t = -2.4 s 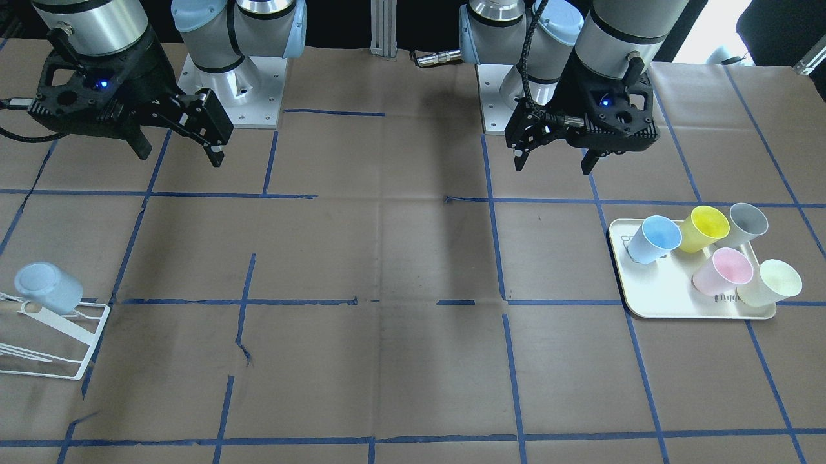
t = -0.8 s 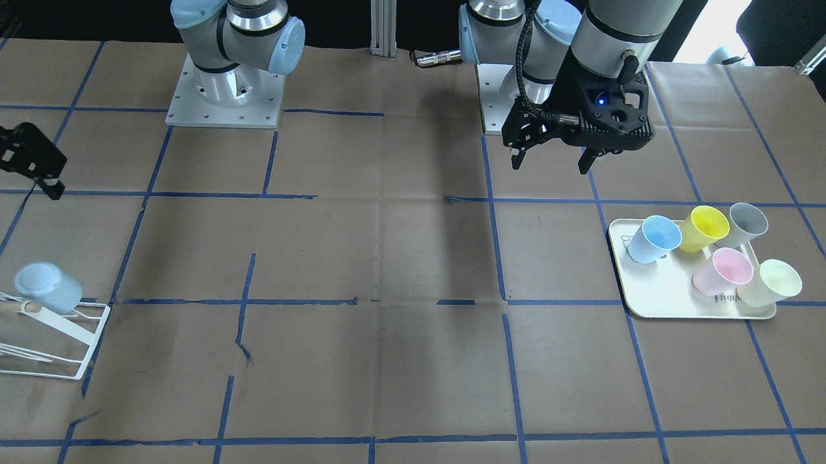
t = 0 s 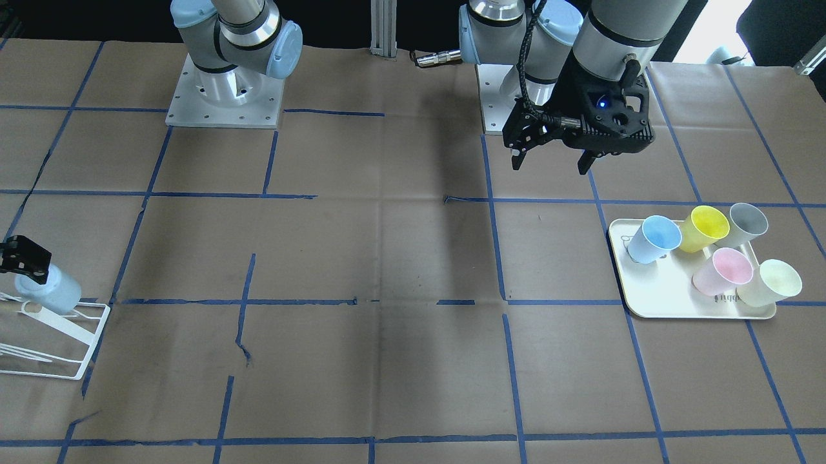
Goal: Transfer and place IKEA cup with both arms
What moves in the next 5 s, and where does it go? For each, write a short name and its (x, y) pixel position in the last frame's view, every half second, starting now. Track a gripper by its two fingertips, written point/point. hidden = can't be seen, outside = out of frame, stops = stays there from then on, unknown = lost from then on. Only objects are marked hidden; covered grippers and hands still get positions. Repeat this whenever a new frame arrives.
light blue cup: (48, 286) (46, 288) (45, 290) (44, 293) (30, 291) (69, 252) (111, 210) (159, 177) (227, 163) (303, 139) (380, 115)
robot's left gripper: (577, 171)/(517, 166) (576, 171)/(516, 166) (576, 171)/(516, 166) (576, 170)/(516, 166) (576, 171)/(517, 166) (578, 172)/(518, 166) (579, 171)/(519, 163) (553, 161)/(500, 145) (532, 143)/(494, 116) (469, 131)/(448, 97) (455, 133)/(449, 93)
robot's right gripper: (44, 277)/outside (76, 279)/(14, 281) (80, 276)/(24, 277) (64, 282)/(20, 282) (47, 274)/(1, 273) (48, 241)/(0, 239) (78, 184)/(33, 185) (178, 153)/(151, 162) (272, 129)/(263, 149) (363, 90)/(362, 116) (382, 84)/(385, 109)

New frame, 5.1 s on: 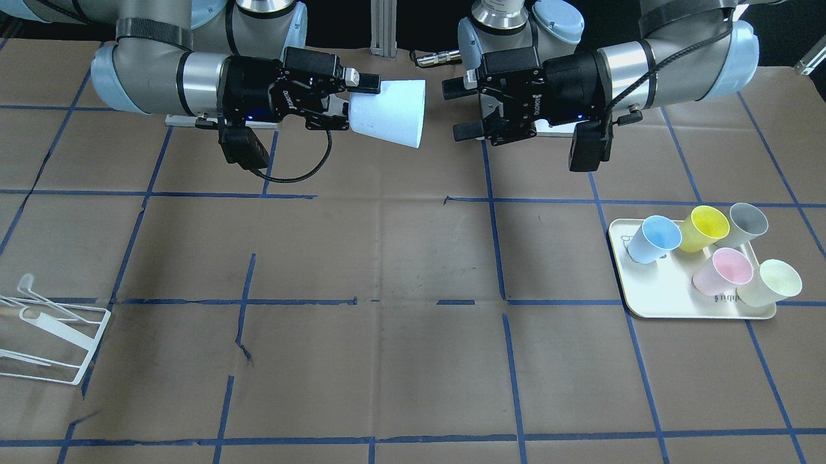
light blue cup: (388, 112) (389, 113) (390, 113) (391, 113) (393, 113) (395, 113) (472, 142) (554, 172) (629, 225) (660, 259) (663, 267)
robot's left gripper: (456, 134)/(451, 93) (435, 127)/(426, 84) (417, 117)/(404, 74) (407, 104)/(401, 87) (405, 95)/(404, 93) (405, 93)/(404, 92) (422, 93)/(421, 91) (528, 144)/(527, 143) (624, 218)/(622, 218) (655, 267)/(654, 267) (654, 275)/(652, 275)
robot's right gripper: (382, 84)/(385, 109) (383, 83)/(386, 109) (383, 83)/(386, 109) (383, 82)/(386, 108) (382, 81)/(386, 108) (367, 81)/(372, 118) (302, 123)/(306, 156) (261, 145)/(240, 169) (228, 156)/(173, 164) (213, 159)/(144, 152) (208, 162)/(139, 152)

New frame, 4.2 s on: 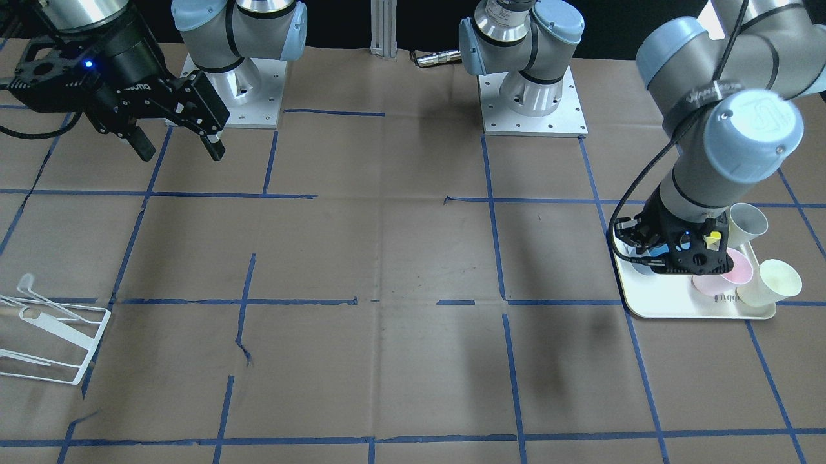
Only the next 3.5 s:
light blue cup: (658, 254) (661, 262) (664, 271) stops
robot's left gripper: (642, 248)/(641, 248) (657, 272)/(655, 272) (652, 277)/(651, 277) (652, 278)/(650, 278) (656, 281)/(647, 281) (684, 280)/(639, 283) (653, 259)/(594, 252) (575, 201)/(510, 195)
robot's right gripper: (219, 157)/(154, 157) (206, 162)/(136, 152) stops

